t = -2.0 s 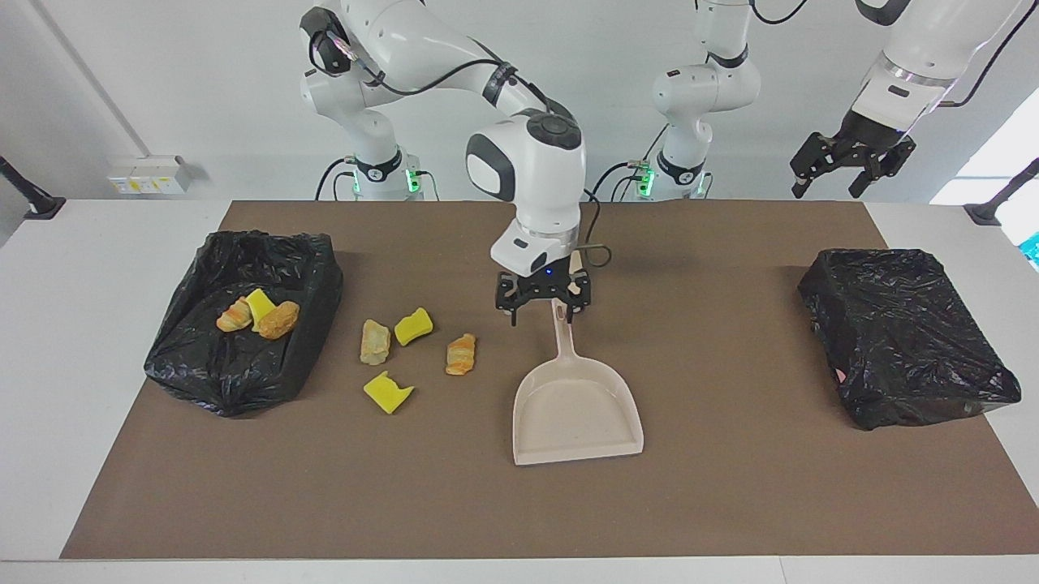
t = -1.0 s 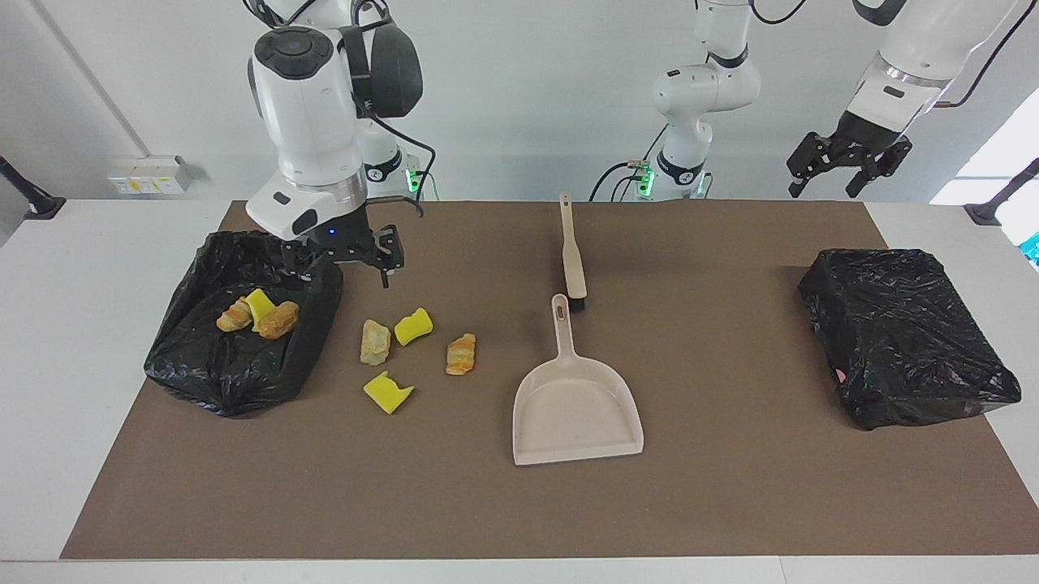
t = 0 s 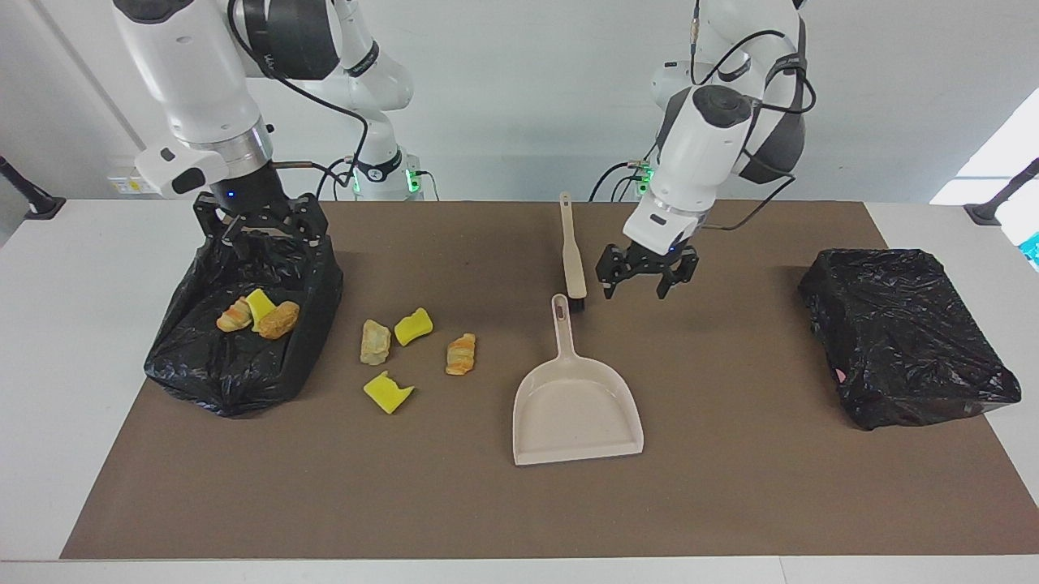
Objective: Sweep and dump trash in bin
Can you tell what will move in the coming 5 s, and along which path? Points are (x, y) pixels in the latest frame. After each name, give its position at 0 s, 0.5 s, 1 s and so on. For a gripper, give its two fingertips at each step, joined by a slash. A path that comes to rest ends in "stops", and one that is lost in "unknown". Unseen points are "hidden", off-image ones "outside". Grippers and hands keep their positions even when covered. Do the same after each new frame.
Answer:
beige dustpan: (576, 404) (576, 404) (576, 404) (576, 404) (571, 406) (586, 409) (646, 410) (704, 385) (715, 374) (715, 370) (708, 362)
robot's left gripper: (609, 296)/(658, 296) (556, 320)/(601, 322) (539, 328)/(582, 330) (545, 333)/(588, 336) (558, 338)/(574, 339) (580, 343)/(596, 347) (659, 340)/(675, 346) (741, 318)/(757, 328) (765, 317)/(778, 328) stops
robot's right gripper: (248, 254)/(310, 255) (227, 227)/(287, 231) (237, 224)/(296, 228) (244, 225)/(303, 228) (271, 229)/(329, 230) (322, 236)/(376, 231) (412, 243)/(461, 235) (498, 226)/(544, 222) (534, 214)/(576, 215) (552, 226)/(580, 228) (555, 225)/(577, 226)

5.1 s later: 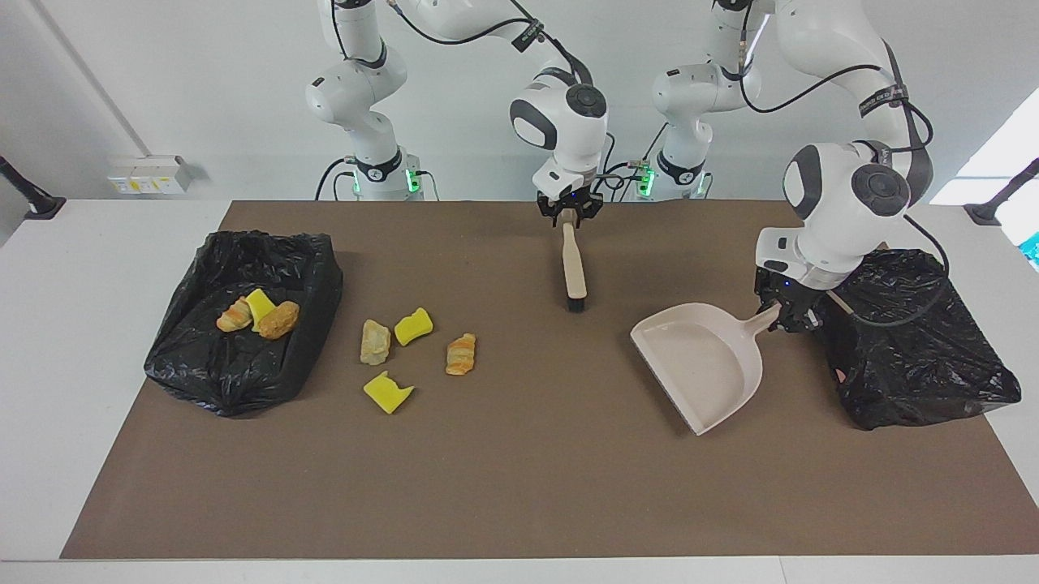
beige dustpan: (706, 360) (692, 343) (670, 341) (632, 340) (594, 336) (587, 332) (583, 331) (581, 324) (586, 311) stops
beige hand brush: (571, 260) (567, 255) (534, 274) (472, 310) (373, 328) (335, 329) (380, 326) (451, 322) (515, 305) (527, 288) (466, 302)
yellow-green sponge piece: (414, 326) (414, 326) (414, 326) (414, 326) (414, 326) (415, 326) (432, 320) (471, 302) (495, 292) stops
notched yellow sponge piece: (386, 393) (386, 393) (386, 393) (386, 393) (386, 393) (387, 393) (400, 399) (414, 406) stops
pale striped bread piece: (375, 342) (375, 342) (375, 342) (375, 342) (375, 342) (377, 342) (404, 339) (472, 331) (534, 320) hidden hidden
golden croissant piece: (461, 354) (461, 354) (461, 354) (461, 354) (461, 354) (461, 354) (462, 354) (488, 363) (529, 359) stops
robot's left gripper: (762, 314)/(773, 328) (748, 303)/(758, 315) (732, 303)/(742, 315) (689, 302)/(698, 314) (650, 300)/(658, 311) (643, 299)/(650, 310) (639, 299)/(646, 310) (637, 294)/(644, 306) (642, 281)/(648, 292) stops
robot's right gripper: (555, 224)/(576, 225) (557, 219)/(568, 219) (550, 226)/(561, 226) (474, 264)/(486, 265) (373, 278)/(386, 280) (327, 284)/(339, 283) (365, 285)/(377, 282) (432, 278)/(444, 275) (496, 262)/(507, 259) (518, 243)/(529, 239) (443, 251)/(456, 249)

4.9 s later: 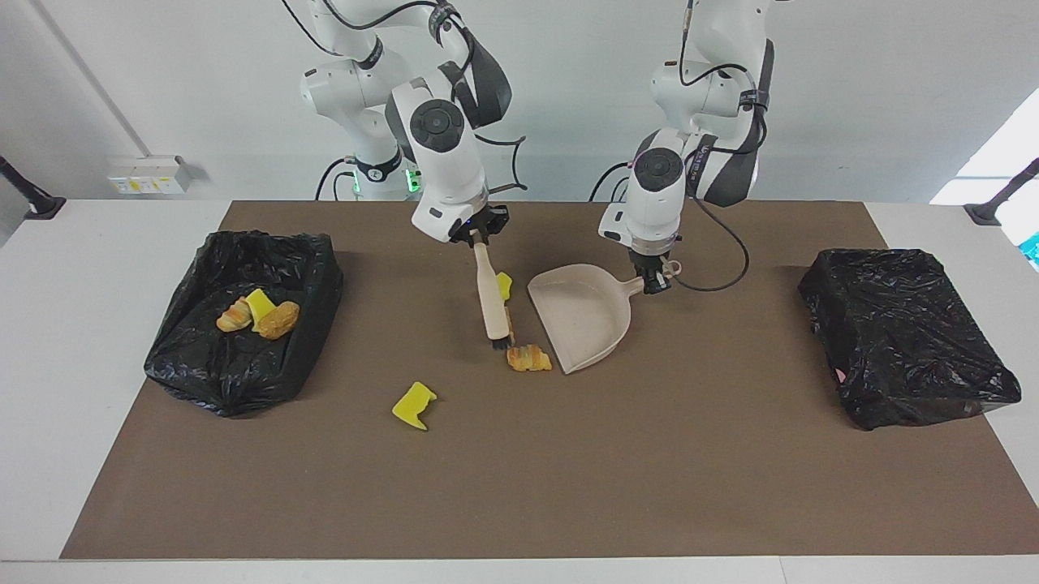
beige hand brush: (490, 292) (400, 330) (363, 368) (459, 354) (539, 322) (538, 307) (490, 286) (458, 274) (495, 280) (550, 281) (577, 272)
yellow-green sponge piece: (495, 292) (495, 292) (495, 292) (495, 292) (495, 288) (496, 285) (497, 282) (497, 282) (521, 279) (549, 280) (564, 288)
notched yellow sponge piece: (414, 406) (414, 406) (414, 406) (491, 369) (567, 334) (580, 329) (575, 319) (573, 317) (573, 316) (585, 306) (591, 306)
pale striped bread piece: hidden (485, 329) (485, 329) (485, 329) (505, 319) (510, 316) (510, 316) (510, 316) (527, 316) (560, 310) (578, 316)
golden croissant piece: (529, 359) (529, 359) (529, 359) (531, 357) (583, 321) (597, 310) (596, 304) (596, 302) (596, 302) (599, 295) (603, 297)
robot's right gripper: (470, 245)/(482, 242) (382, 271)/(396, 271) (351, 315)/(364, 314) (426, 310)/(438, 307) (505, 283)/(516, 277) (520, 265)/(531, 259) (473, 238)/(486, 236) (447, 230)/(458, 230) (480, 238)/(491, 237) (554, 240)/(565, 237) (568, 225)/(579, 222)

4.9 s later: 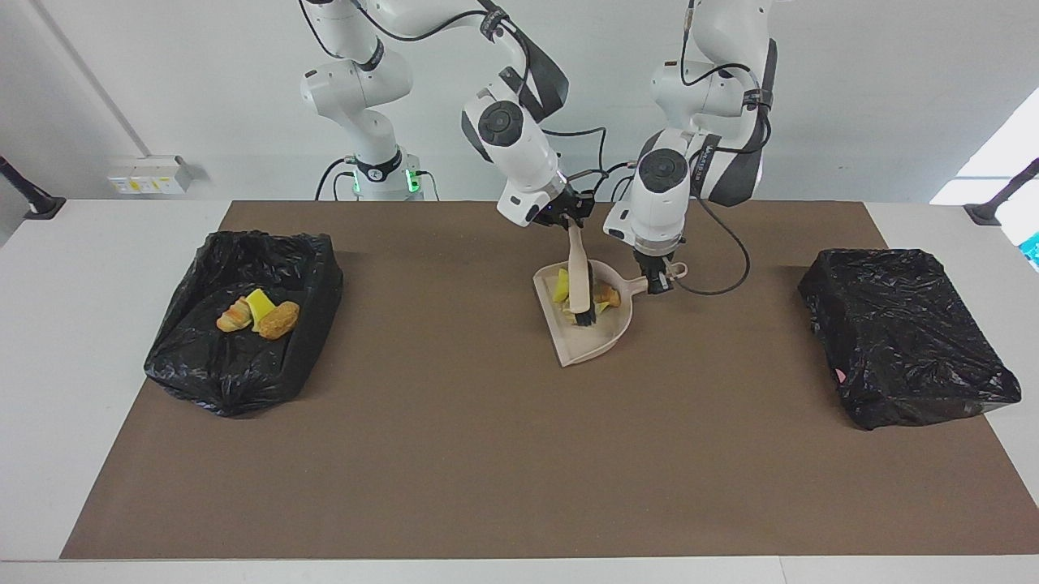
beige dustpan: (586, 308) (596, 316) (602, 317) (597, 306) (596, 302) (596, 303) (613, 311) (675, 319) (771, 310) (855, 281) (916, 258)
beige hand brush: (580, 273) (556, 265) (530, 265) (518, 288) (545, 296) (556, 291) (532, 274) (531, 245) (550, 243) stops
yellow-green sponge piece: (563, 287) (570, 294) (574, 293) (574, 279) (577, 274) (578, 276) (592, 286) (644, 297) (729, 293) (811, 263) (872, 239)
notched yellow sponge piece: (591, 305) (596, 313) (598, 316) (594, 305) (594, 301) (595, 301) (612, 309) (672, 317) (765, 309) (849, 280) (909, 257)
pale striped bread piece: (578, 313) (579, 338) (576, 352) (565, 337) (572, 330) (581, 328) (602, 338) (673, 349) (781, 344) (872, 315) (931, 292)
golden croissant piece: (602, 297) (608, 302) (611, 302) (610, 294) (610, 292) (610, 293) (626, 298) (682, 301) (769, 288) (848, 259) (908, 237)
robot's left gripper: (647, 280)/(652, 292) (657, 284)/(665, 295) (658, 284)/(665, 295) (660, 283)/(664, 296) (660, 283)/(663, 296) (660, 283)/(663, 295) (663, 284)/(668, 296) (727, 282)/(737, 293) (812, 257)/(827, 267) (896, 224)/(912, 233) (949, 197)/(965, 207)
robot's right gripper: (568, 227)/(580, 225) (554, 208)/(566, 205) (512, 220)/(524, 218) (494, 249)/(505, 246) (523, 257)/(534, 253) (547, 248)/(558, 245) (510, 230)/(521, 228) (516, 200)/(527, 199) (543, 202)/(554, 202) (544, 212)/(559, 211) (527, 200)/(568, 199)

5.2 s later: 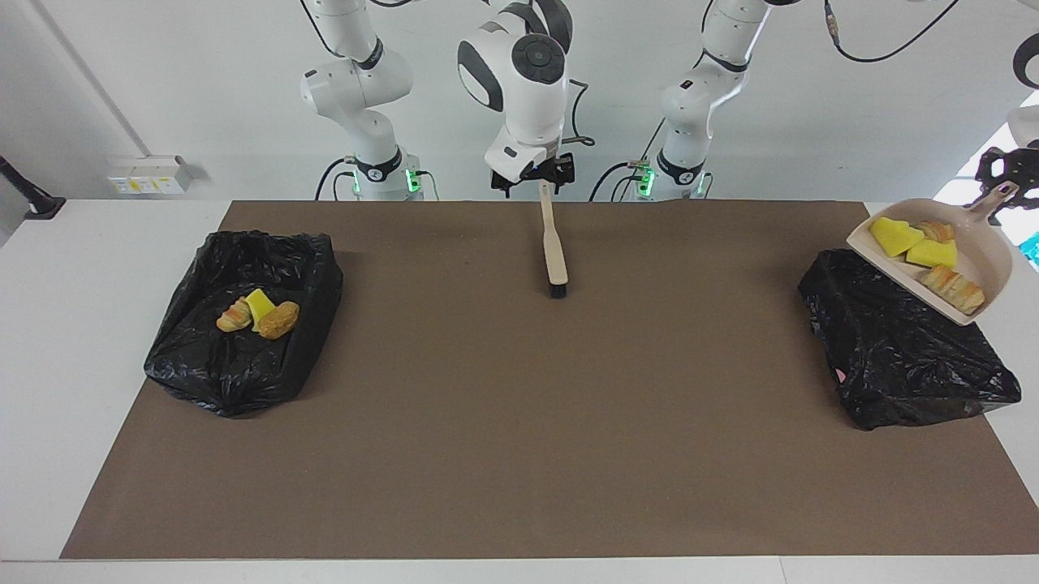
beige dustpan: (940, 255) (965, 271) (965, 288) (970, 291) (981, 282) (981, 277) (956, 289) (908, 321) (821, 370) (720, 397) (632, 420)
yellow-green sponge piece: (894, 235) (918, 251) (911, 268) (880, 281) (850, 286) (849, 287) hidden hidden (849, 287) stops
notched yellow sponge piece: (932, 253) (955, 269) (947, 289) (912, 305) (875, 317) stops
pale striped bread piece: (951, 289) (968, 304) (952, 325) (919, 345) (909, 350) stops
golden croissant piece: (932, 234) (959, 248) (956, 265) (923, 281) (883, 305) (883, 305) hidden hidden (883, 305) stops
robot's left gripper: (985, 200)/(1001, 210) outside outside outside outside outside (1012, 205)/(1035, 215) (909, 244)/(932, 251) (800, 286)/(821, 289) (693, 317)/(712, 319) (611, 346)/(628, 347)
robot's right gripper: (507, 194)/(552, 190) (439, 194)/(488, 183) (369, 202)/(422, 188) (335, 204)/(391, 193) (275, 218)/(333, 213) (214, 213)/(271, 217) (223, 212)/(280, 217) stops

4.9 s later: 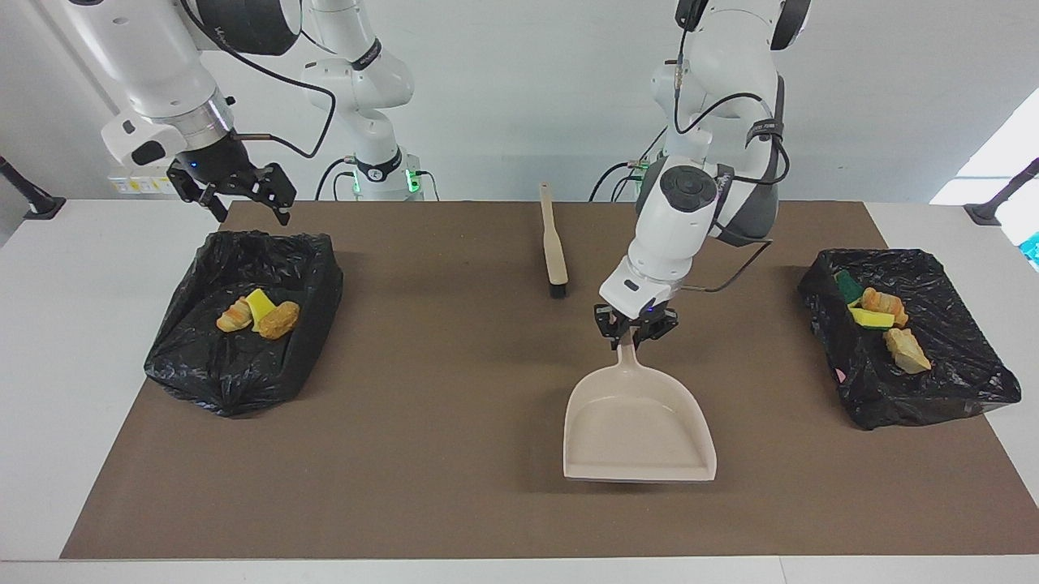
beige dustpan: (638, 420) (589, 416) (563, 411) stops
robot's left gripper: (616, 347)/(633, 347) (578, 343)/(594, 345) (557, 344)/(572, 346) (560, 340)/(575, 342) (553, 341)/(584, 338) (597, 356)/(641, 345) (683, 346)/(729, 338) (745, 302)/(796, 302) (780, 265)/(835, 262) (800, 217)/(858, 213) (791, 213)/(847, 211)

